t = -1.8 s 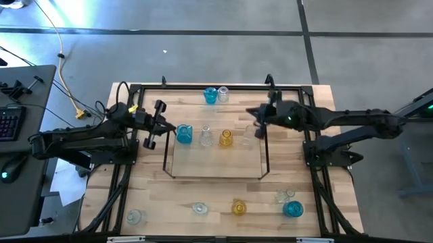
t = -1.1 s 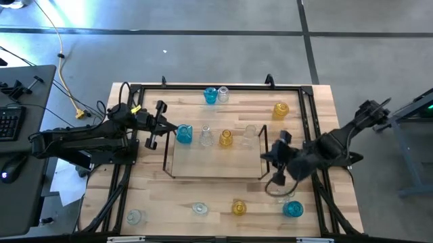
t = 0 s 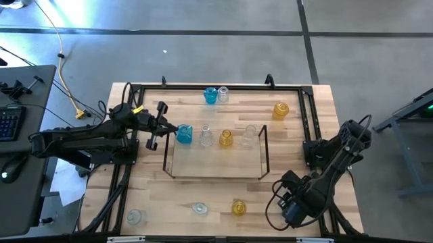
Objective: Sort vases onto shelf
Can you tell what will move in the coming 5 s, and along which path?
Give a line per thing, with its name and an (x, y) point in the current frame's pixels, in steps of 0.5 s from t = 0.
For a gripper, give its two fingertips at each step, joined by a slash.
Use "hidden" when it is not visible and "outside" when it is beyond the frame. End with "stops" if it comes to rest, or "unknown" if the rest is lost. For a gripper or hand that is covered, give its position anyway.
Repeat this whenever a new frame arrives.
robot's left gripper: (179, 130)/(179, 130) (178, 136)/(178, 136) stops
robot's right gripper: (291, 194)/(301, 186) (289, 197)/(297, 189) (286, 196)/(294, 189) (285, 190)/(290, 185) (284, 193)/(290, 187) (285, 196)/(292, 190) (286, 195)/(291, 191) (286, 195)/(290, 190) (272, 185)/(274, 178) (251, 159)/(251, 152) (244, 159)/(243, 152)

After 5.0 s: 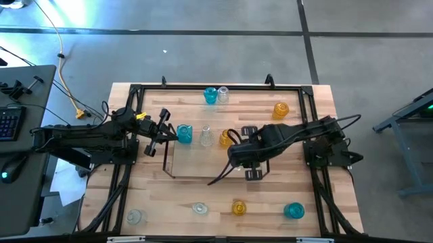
robot's right gripper: (244, 159)/(243, 152) (250, 160)/(250, 153) (249, 154)/(249, 148) (251, 155)/(251, 149) (251, 156)/(252, 146) (250, 155)/(252, 145) (247, 164)/(247, 159) (251, 162)/(251, 161) (249, 156)/(249, 156) stops

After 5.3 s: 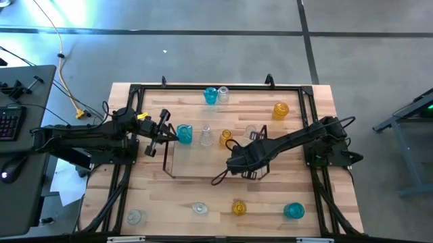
amber glass vase: (280, 111) (280, 111) (280, 111) (280, 111) (280, 111) (280, 111) hidden hidden hidden hidden (277, 95)
robot's right gripper: (249, 154)/(249, 154) (249, 152)/(249, 152) (243, 156)/(243, 156) (251, 135)/(251, 135) (279, 102)/(279, 102) (279, 109)/(289, 107) (276, 108)/(287, 107) (276, 107)/(286, 107) (278, 107)/(285, 106) (281, 102)/(287, 101) (276, 91)/(283, 89)

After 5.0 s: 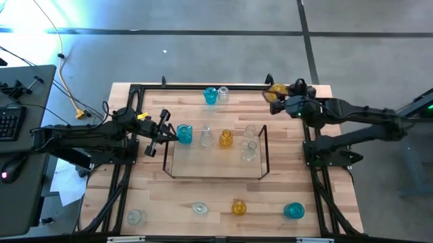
amber glass vase: (277, 95) (243, 126) (224, 161) (224, 163) (226, 159) (226, 158) (226, 157) (226, 157) (226, 154) stops
robot's right gripper: (276, 91)/(283, 89) (239, 129)/(244, 121) (223, 164)/(224, 155) (222, 167)/(224, 159) (224, 163)/(226, 156) (225, 161)/(228, 151) (224, 166)/(226, 155) (227, 175)/(227, 174) (227, 167)/(228, 166) stops

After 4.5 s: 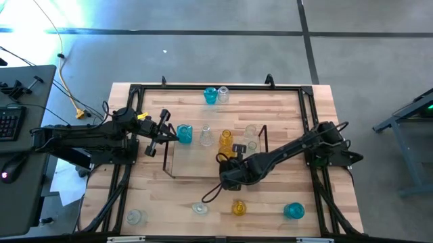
robot's left gripper: (179, 139)/(179, 139) (179, 139)/(179, 139) (179, 139)/(179, 139) (179, 140)/(179, 140) (179, 146)/(179, 146) (170, 154)/(170, 154) (155, 179)/(155, 179) (136, 203)/(136, 203) (131, 210)/(131, 215) stops
robot's right gripper: (228, 164)/(228, 163) (226, 164)/(226, 164) (225, 162)/(225, 161) (232, 165)/(232, 165) (227, 181)/(227, 181) (223, 173)/(223, 173) stops

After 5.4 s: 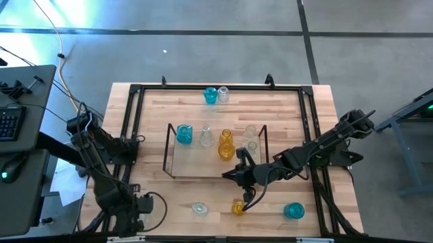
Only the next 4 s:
clear glass vase: (142, 219) (163, 215) (189, 187) (199, 166) (204, 158) (204, 155) (204, 155) hidden hidden
robot's left gripper: (136, 215)/(136, 216) (156, 208)/(156, 208) (183, 176)/(183, 177) (195, 156)/(195, 157) (199, 151)/(199, 151) (199, 149)/(200, 152) (200, 146)/(200, 148) (197, 168)/(197, 168) (200, 159)/(200, 159)

